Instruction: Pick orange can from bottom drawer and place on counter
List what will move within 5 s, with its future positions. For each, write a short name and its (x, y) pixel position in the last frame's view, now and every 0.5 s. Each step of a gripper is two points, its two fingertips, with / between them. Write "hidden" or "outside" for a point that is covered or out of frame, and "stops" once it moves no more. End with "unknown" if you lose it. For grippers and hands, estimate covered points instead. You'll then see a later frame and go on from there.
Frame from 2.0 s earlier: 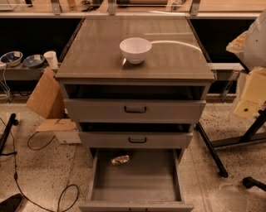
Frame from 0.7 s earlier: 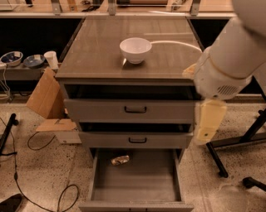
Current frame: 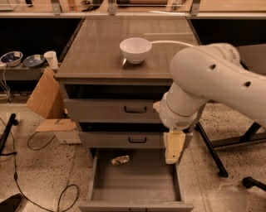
robot gripper: (170, 162)/(154, 106) (158, 170)/(145, 122) (153, 175)/(143, 132) (150, 181)/(144, 140) (145, 188)/(144, 149) (145, 188)/(144, 150) (144, 189)/(144, 154) (139, 191)/(141, 159) (134, 192)/(139, 163) (131, 190)/(139, 165) (128, 186)/(139, 164)

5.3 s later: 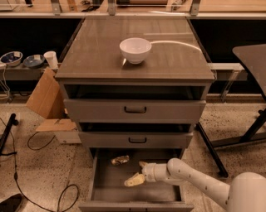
robot gripper: (126, 184)/(139, 163) (125, 180)/(138, 160) (124, 180)/(137, 160) (123, 178)/(136, 158) (121, 173)/(134, 154) (118, 168)/(132, 150) (117, 165)/(131, 149) (118, 167)/(132, 151) (117, 168)/(132, 151) (116, 168)/(131, 151) (115, 167)/(131, 151)

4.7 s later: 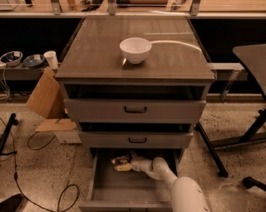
orange can: (120, 160) (120, 160) (120, 160) (120, 160) (120, 160) (119, 159) (118, 159) (117, 159) (119, 160) (122, 161) (126, 161)
robot gripper: (116, 168)/(131, 152) (115, 167)/(130, 150) (113, 165)/(129, 149) (114, 165)/(129, 149) (114, 164)/(130, 149) (115, 162)/(127, 151) (115, 160)/(124, 152) (116, 160)/(124, 152) (118, 161)/(126, 154) (123, 163)/(130, 154) (127, 164)/(133, 154)

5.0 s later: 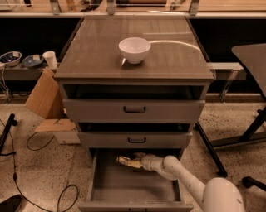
orange can: (126, 161) (129, 165) (132, 168) (135, 167) (137, 166) (136, 160) (134, 153) (132, 147) (132, 147) (136, 138) (139, 130)
robot gripper: (127, 164)/(133, 154) (130, 167)/(136, 158) (133, 170)/(139, 161) (136, 170)/(143, 160) (138, 169)/(145, 158) (136, 163)/(144, 152) (134, 156)/(143, 143) (132, 150)/(141, 137) (132, 150)/(140, 137) (136, 143)/(145, 128) (139, 136)/(150, 119)

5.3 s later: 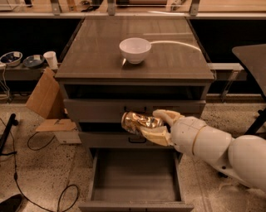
orange can: (142, 124) (154, 104) (165, 85) (171, 65) (172, 48) (169, 38) (173, 36) (180, 39) (182, 42) (183, 46) (185, 53)
robot gripper: (141, 131)/(153, 113) (153, 110)/(166, 94) (164, 91)/(179, 76) (170, 71)/(186, 57) (171, 52)/(187, 41) (168, 42)/(184, 32) (172, 39)/(188, 31) (179, 42)/(193, 35) (182, 45)/(196, 39) (181, 47)/(199, 40) (177, 49)/(209, 41)

